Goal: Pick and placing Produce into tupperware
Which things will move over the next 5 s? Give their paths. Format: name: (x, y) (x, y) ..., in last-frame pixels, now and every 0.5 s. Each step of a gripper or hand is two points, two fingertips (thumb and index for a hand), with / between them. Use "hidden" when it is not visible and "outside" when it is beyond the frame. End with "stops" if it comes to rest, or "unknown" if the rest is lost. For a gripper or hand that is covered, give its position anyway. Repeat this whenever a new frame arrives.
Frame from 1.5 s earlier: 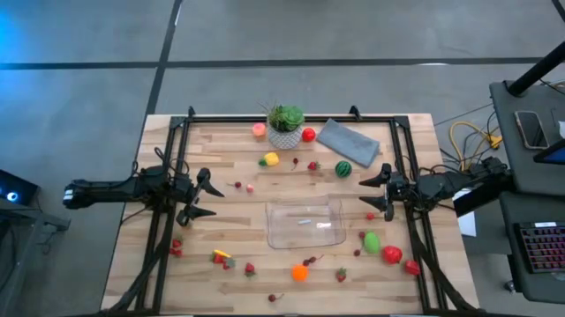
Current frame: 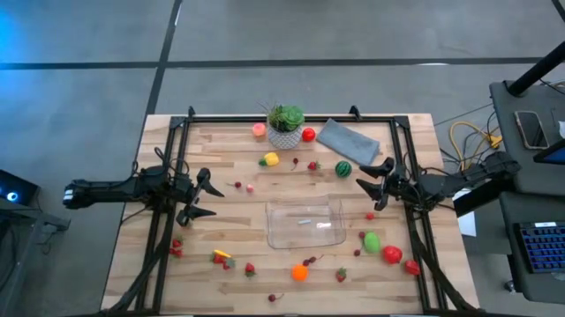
robot's left gripper: (226, 200)/(220, 214) (226, 200)/(219, 214) (226, 200)/(219, 214) (226, 200)/(220, 214) (226, 200)/(219, 214) (226, 200)/(220, 214) (226, 200)/(220, 214) (226, 200)/(220, 214) (226, 200)/(220, 214) (226, 198)/(220, 212) (225, 179)/(221, 193)
robot's right gripper: (355, 179)/(358, 168) (355, 180)/(358, 168) (355, 180)/(358, 168) (355, 180)/(358, 168) (355, 180)/(358, 168) (355, 180)/(358, 168) (355, 180)/(358, 168) (355, 180)/(358, 168) (358, 176)/(361, 163) (375, 159)/(375, 149) (357, 126)/(365, 125)

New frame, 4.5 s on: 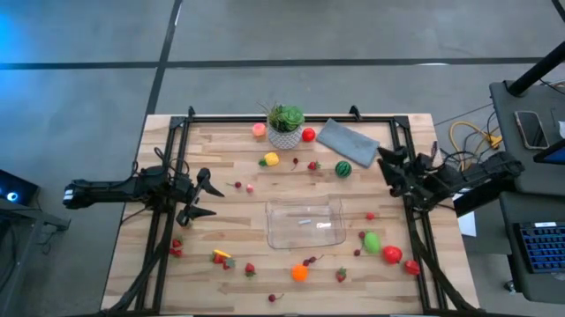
robot's left gripper: (226, 198)/(220, 212) (225, 179)/(221, 193) (223, 160)/(222, 170) (241, 162)/(247, 170) (251, 164)/(257, 172) (246, 167)/(252, 176) (237, 174)/(244, 182) (232, 173)/(240, 181) stops
robot's right gripper: (375, 159)/(375, 149) (357, 126)/(365, 125) (347, 116)/(358, 112) (350, 130)/(364, 126) (357, 139)/(372, 134) (354, 150)/(367, 144) (343, 165)/(356, 160) (336, 166)/(354, 164) (334, 168)/(352, 169) stops

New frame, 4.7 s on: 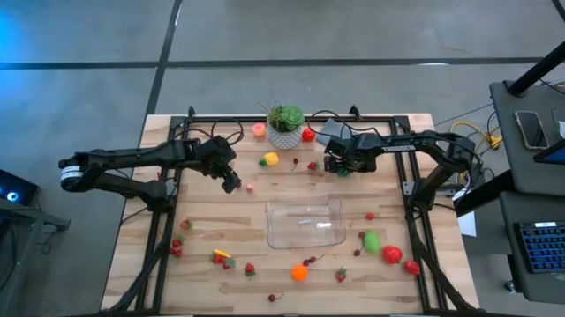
green toy watermelon: (343, 169) (338, 179) (333, 188) (323, 206) (298, 236) (280, 238) stops
robot's left gripper: (232, 170)/(240, 179) (232, 169)/(240, 178) (233, 169)/(240, 178) (234, 168)/(241, 177) (238, 166)/(246, 175) (229, 154)/(237, 164) (234, 176)/(235, 189) (236, 180)/(237, 192) (240, 180)/(241, 186) (240, 184)/(240, 186) (250, 173)/(250, 175)
robot's right gripper: (334, 170)/(353, 170) (336, 170)/(350, 170) (324, 183)/(337, 179) (318, 211)/(329, 205) (307, 189)/(324, 178) (320, 173)/(340, 163) (332, 183)/(349, 171) (333, 184)/(351, 173) stops

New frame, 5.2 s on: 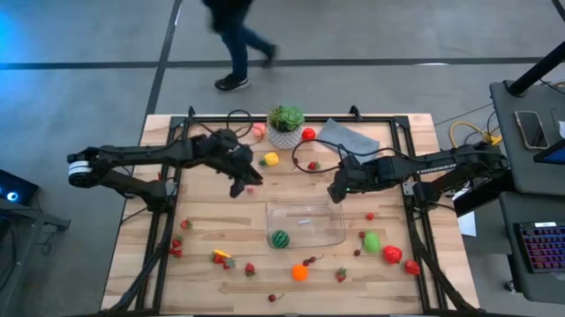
robot's left gripper: (264, 182)/(264, 183) (290, 202)/(290, 203) (293, 212)/(294, 215) (247, 186)/(249, 190) (238, 188)/(238, 192) stops
robot's right gripper: (333, 187)/(350, 177) (332, 179)/(349, 170) (333, 176)/(349, 163) (329, 173)/(345, 160) (328, 172)/(345, 162) (371, 201)/(391, 192) (370, 219)/(386, 206) (368, 222)/(380, 211) (366, 221)/(374, 213) (367, 219)/(371, 215) (354, 219)/(359, 216)

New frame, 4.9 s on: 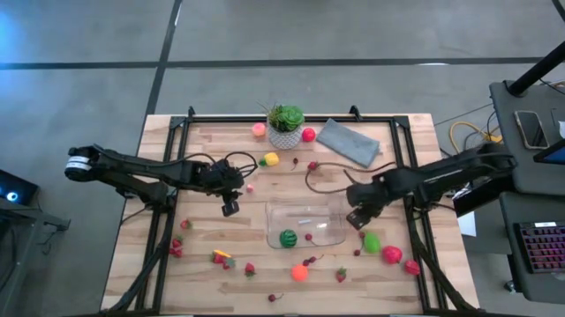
bright red cherry: hidden (324, 219) (320, 216) (316, 212) (312, 208) stops
pink cherry: (250, 188) (250, 188) (250, 188) (250, 188) (250, 188) (250, 189) (251, 191) (258, 190) (278, 199) (298, 209) (306, 212)
robot's left gripper: (241, 189)/(242, 193) (241, 189)/(242, 192) (241, 180)/(242, 184) (246, 185)/(248, 195) (247, 185)/(249, 194) (250, 188)/(252, 193) (251, 190)/(252, 195) (260, 182)/(260, 183) (272, 195)/(272, 198) (275, 201)/(277, 210) (248, 182)/(252, 187)
robot's right gripper: (358, 221)/(362, 218) (327, 213)/(332, 207) (326, 184)/(340, 172) (344, 173)/(362, 163) (346, 177)/(364, 166) (346, 179)/(365, 167) (346, 180)/(364, 169) (345, 181)/(364, 170) (344, 183)/(362, 171) (346, 184)/(362, 169) (327, 156)/(340, 143)

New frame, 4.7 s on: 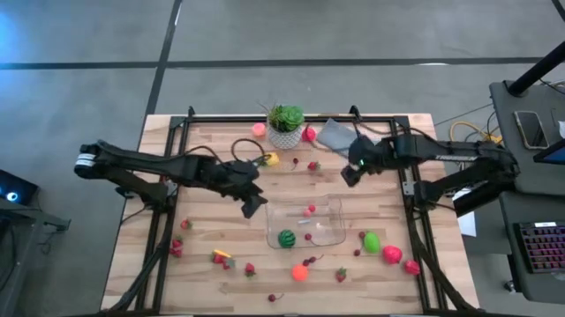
human hand: outside outside outside (350, 299)/(358, 284) (346, 297)/(352, 281) (343, 297)/(349, 282) (341, 298)/(346, 284) (340, 299)/(345, 284) (339, 299)/(344, 285) (341, 300)/(345, 287) (343, 301)/(348, 288)
robot's left gripper: (262, 191)/(265, 198) (233, 176)/(238, 182) (212, 162)/(217, 168) stops
robot's right gripper: (345, 171)/(363, 159) (325, 147)/(335, 130) (309, 143)/(316, 128) (314, 137)/(319, 121) (311, 137)/(315, 121) (308, 138)/(312, 122) (305, 140)/(309, 124) (306, 144)/(309, 128) (304, 141)/(308, 127) (305, 139)/(308, 128) (308, 134)/(312, 123)

